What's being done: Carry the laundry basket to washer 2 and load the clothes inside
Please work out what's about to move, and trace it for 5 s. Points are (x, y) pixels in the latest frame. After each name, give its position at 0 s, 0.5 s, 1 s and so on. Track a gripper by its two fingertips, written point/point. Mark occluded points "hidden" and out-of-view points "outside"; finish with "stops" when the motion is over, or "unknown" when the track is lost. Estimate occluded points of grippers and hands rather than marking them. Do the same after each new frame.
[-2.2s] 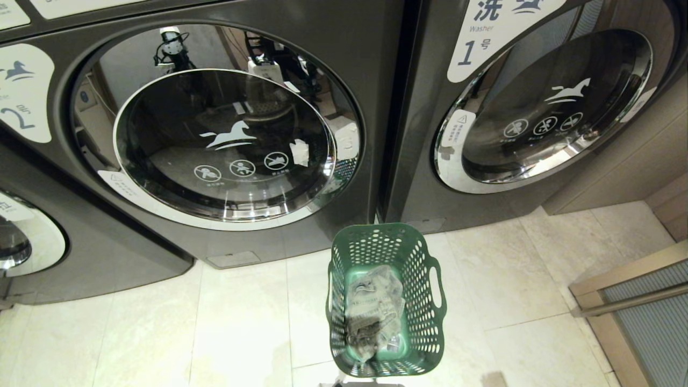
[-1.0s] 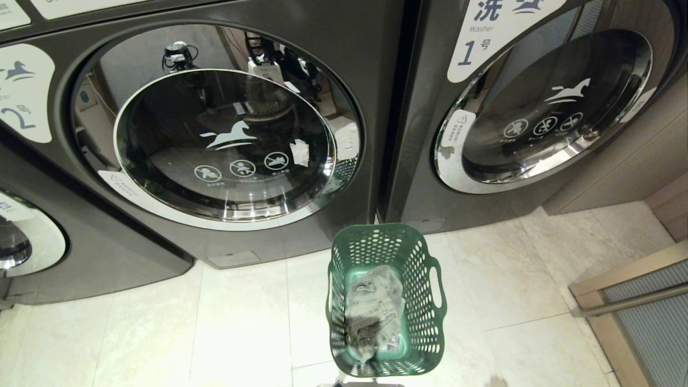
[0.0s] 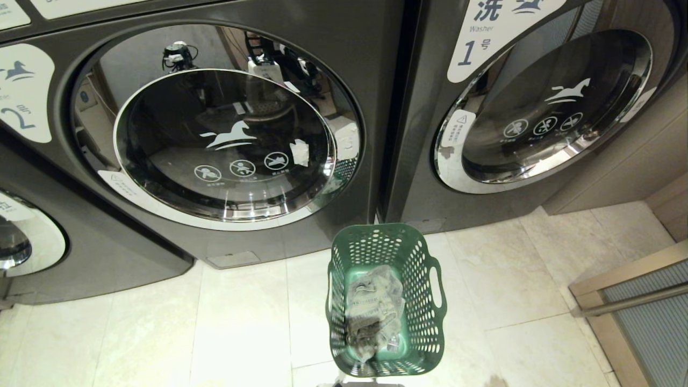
round glass washer door with chrome rim: (217, 128) (217, 128) (209, 128) (181, 130) (139, 132) (103, 135) (74, 138) stops

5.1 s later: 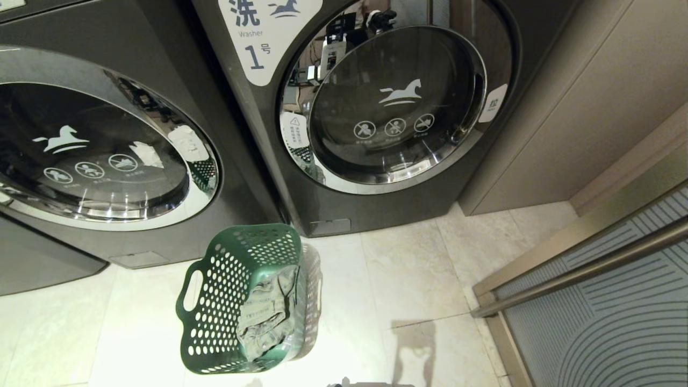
round glass washer door with chrome rim: (72, 140) (56, 176) (50, 188) stops
robot's left gripper: outside outside outside outside outside outside (77, 246)/(79, 245) (87, 265)/(89, 264) (103, 250)/(104, 249) (112, 246)/(114, 246) (127, 242)/(128, 242)

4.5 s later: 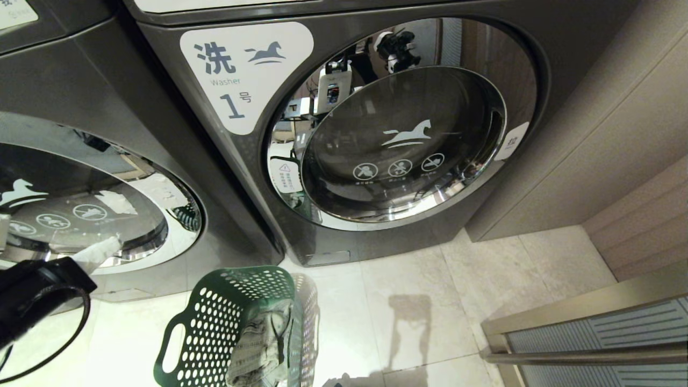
robot's left gripper: (113, 245)/(114, 245) (128, 241)/(129, 241) (108, 233)/(109, 232) (114, 250)/(114, 251) (118, 248)/(118, 248) (123, 252)/(124, 253) (116, 229)/(123, 238) (119, 220)/(132, 232) (133, 215)/(145, 227) (136, 209)/(148, 221) (144, 207)/(155, 220)

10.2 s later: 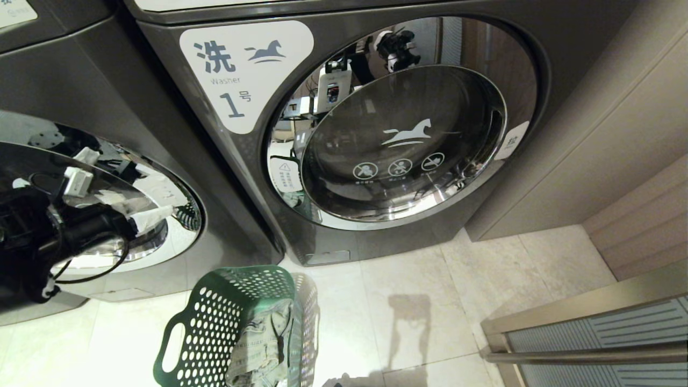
robot's left gripper: (144, 202)/(164, 211) (160, 199)/(179, 209) (170, 199)/(188, 209) (174, 195)/(191, 208) (177, 198)/(188, 207) (180, 201)/(189, 209) (180, 202)/(191, 214) (178, 200)/(193, 215) (181, 204)/(193, 224) (183, 208)/(194, 229) (186, 217)/(194, 240)

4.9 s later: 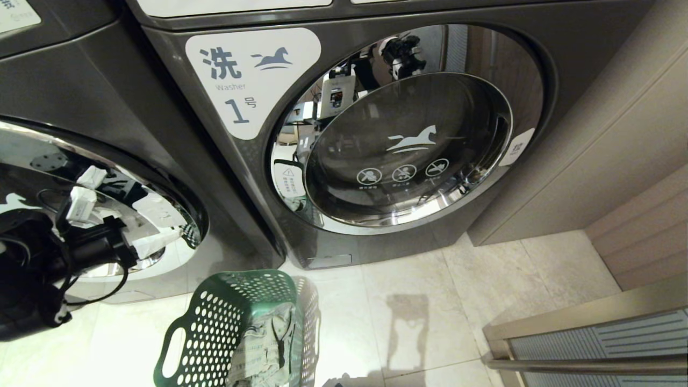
round glass washer door with chrome rim: (46, 202) (45, 204) (43, 206) (42, 207) (42, 208) (41, 209) (39, 212) (31, 227) (19, 267) (9, 311) (1, 346)
robot's left gripper: (186, 216)/(194, 240) (179, 217)/(189, 240) (169, 222)/(179, 243) (163, 224)/(175, 244) (158, 226)/(170, 245) (134, 230)/(149, 246) (112, 236)/(130, 250) (6, 238)/(38, 250) outside stops

